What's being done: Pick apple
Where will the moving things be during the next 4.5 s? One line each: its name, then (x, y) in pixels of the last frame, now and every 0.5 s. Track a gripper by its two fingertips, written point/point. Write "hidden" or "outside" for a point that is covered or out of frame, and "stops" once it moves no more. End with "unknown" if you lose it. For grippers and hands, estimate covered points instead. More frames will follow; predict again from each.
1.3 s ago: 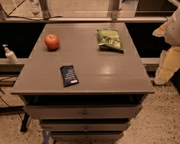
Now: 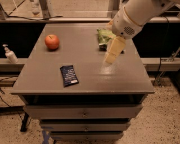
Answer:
red apple: (52, 42) (52, 42) (52, 42) (52, 42) (52, 42) (52, 42) (52, 42) (52, 42) (51, 42) (55, 35)
robot gripper: (106, 65)/(106, 27) (102, 63)/(105, 26) (85, 60)/(93, 26) (68, 53)/(80, 25) (53, 46)/(66, 24) (46, 46)/(58, 25) (43, 48)/(55, 29) (44, 50)/(53, 32) (46, 47)/(50, 36) (50, 39)/(54, 30)

